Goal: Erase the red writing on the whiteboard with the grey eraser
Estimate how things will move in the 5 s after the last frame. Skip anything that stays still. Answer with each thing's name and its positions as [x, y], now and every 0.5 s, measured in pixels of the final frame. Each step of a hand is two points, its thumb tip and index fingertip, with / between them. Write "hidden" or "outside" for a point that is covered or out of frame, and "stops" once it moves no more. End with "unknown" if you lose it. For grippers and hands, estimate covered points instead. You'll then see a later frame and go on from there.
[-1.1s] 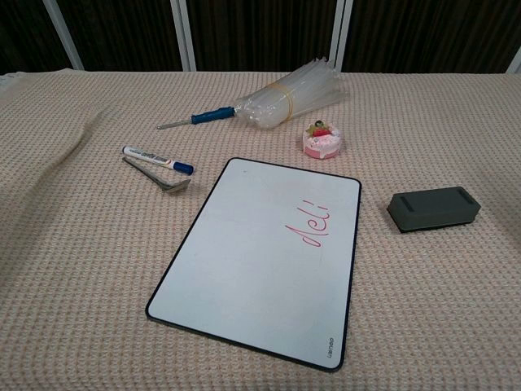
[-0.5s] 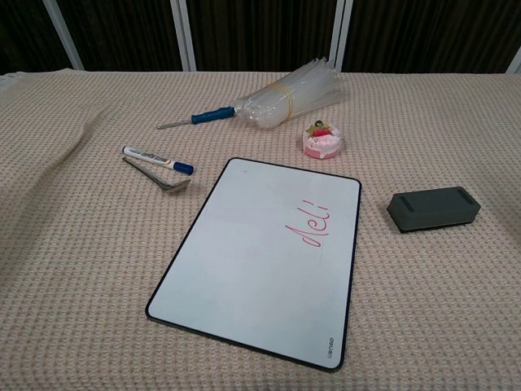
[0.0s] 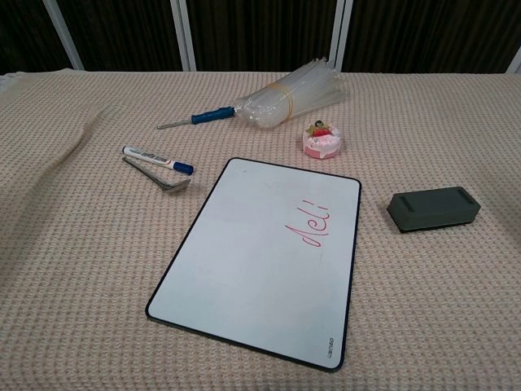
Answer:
grey eraser: [434, 209] [434, 209] [434, 209] [434, 209] [434, 209] [434, 209] [431, 208] [416, 202] [370, 192] [318, 188] [306, 198]
right robot hand: outside outside [519, 205]/[485, 136] [486, 219]/[437, 164] [456, 220]/[416, 178] [441, 222]/[407, 189] [431, 218]/[404, 194] [415, 212]/[390, 187] [367, 201]/[345, 177] [312, 196]/[293, 173] [299, 207]/[281, 183]

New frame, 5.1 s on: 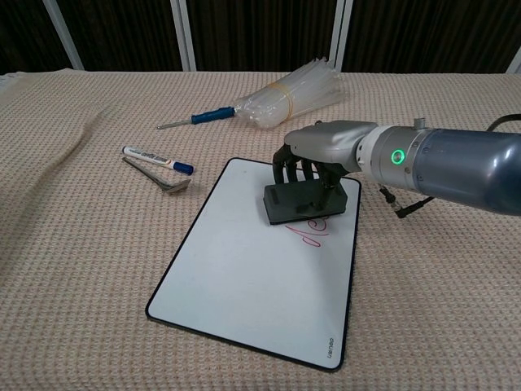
grey eraser: [305, 201] [312, 212] [326, 240] [320, 215] [335, 177] [373, 152] [428, 174] [447, 200] [450, 205] stops
right robot hand: [298, 209]/[280, 186] [305, 222]/[285, 196] [321, 253]/[296, 225] [313, 226]/[293, 200] [325, 185]/[312, 162] [363, 159]/[351, 136] [419, 182]/[401, 157] [455, 225]/[411, 167] [486, 190]/[438, 106] outside outside

